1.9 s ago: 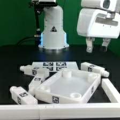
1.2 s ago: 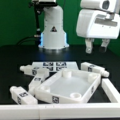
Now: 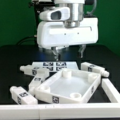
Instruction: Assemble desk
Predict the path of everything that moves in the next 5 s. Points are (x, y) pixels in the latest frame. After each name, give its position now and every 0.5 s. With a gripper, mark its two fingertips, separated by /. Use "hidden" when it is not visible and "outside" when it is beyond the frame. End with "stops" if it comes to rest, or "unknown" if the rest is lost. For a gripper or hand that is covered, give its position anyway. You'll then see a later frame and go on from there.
white desk top: (69, 86) (69, 86) (69, 86) (69, 86) (70, 86) (71, 87) (66, 88) (62, 90) (68, 90) (70, 91) (74, 92)
white desk leg: (37, 83) (37, 83) (37, 83) (37, 83) (37, 83) (36, 83) (30, 81) (27, 78) (26, 77) stops
white desk leg: (23, 97) (23, 97) (23, 97) (23, 97) (23, 97) (23, 97) (21, 98) (16, 97) (14, 97) stops
gripper: (60, 60)/(78, 57) (55, 63)/(75, 61) (51, 67)/(68, 68) (50, 76)/(66, 78) (54, 78)/(64, 79) (57, 78)/(59, 79) (58, 78)/(59, 78) (63, 78)/(64, 79) (81, 81)/(81, 82) (81, 82)/(81, 82) (81, 83)/(82, 84)

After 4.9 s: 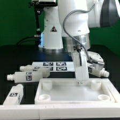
white desk leg: (94, 70) (94, 70) (94, 70) (94, 70) (94, 70) (94, 70) (94, 70) (94, 70) (94, 69) (96, 69) (97, 69)
gripper: (81, 83)/(82, 84) (82, 83)/(82, 84) (81, 82)/(83, 85) (83, 67)/(95, 72) (87, 68)/(106, 69) (89, 67)/(108, 65) (95, 67)/(106, 63) (93, 69)/(104, 65) (93, 74)/(103, 70) (98, 72)/(101, 70) (103, 73)/(102, 70)

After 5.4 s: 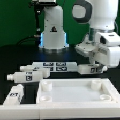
gripper: (100, 71)/(96, 69) (97, 72)/(92, 70) (97, 70)/(91, 68) (100, 71)/(87, 67) (100, 67)/(90, 62) (103, 67)/(97, 62) (93, 65)/(101, 61) (91, 64)/(103, 62) (86, 66)/(103, 66) (82, 66)/(100, 67) (72, 66)/(90, 68)

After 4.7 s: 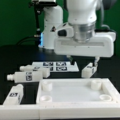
white desk leg: (90, 70) (90, 70) (90, 70) (90, 70) (90, 70) (90, 67) (90, 63) (90, 59) (95, 57) (101, 55) (104, 56)
gripper: (76, 65)/(93, 66) (72, 65)/(90, 67) (80, 65)/(96, 69) (81, 67)/(96, 71) (81, 69)/(95, 74) (85, 70)/(93, 73) (85, 64)/(91, 66) (81, 55)/(88, 56) (80, 45)/(89, 44) (88, 46)/(98, 45) (99, 42)/(109, 41)

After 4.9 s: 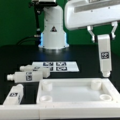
white desk leg: (105, 55) (101, 58) (99, 62) (107, 69) (109, 75) (111, 74) (109, 77) (109, 80) (109, 81) (108, 80) (107, 80)
gripper: (99, 42)/(109, 40) (92, 43)/(103, 42) (94, 47)/(104, 46) (103, 53)/(114, 52) (103, 59)/(114, 58) (105, 59)/(116, 58) (103, 60)/(114, 59) (103, 65)/(113, 64) (100, 66)/(115, 65) (96, 67)/outside (98, 65)/(118, 64)

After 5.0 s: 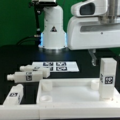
gripper: (98, 65)/(118, 64) (103, 64)/(114, 64) (107, 63)/(115, 66) (102, 65)/outside (97, 67)/outside (100, 69)/outside (103, 69)/(115, 69) (104, 68)/(111, 70) (100, 66)/(117, 70) (94, 68)/outside (99, 69)/outside

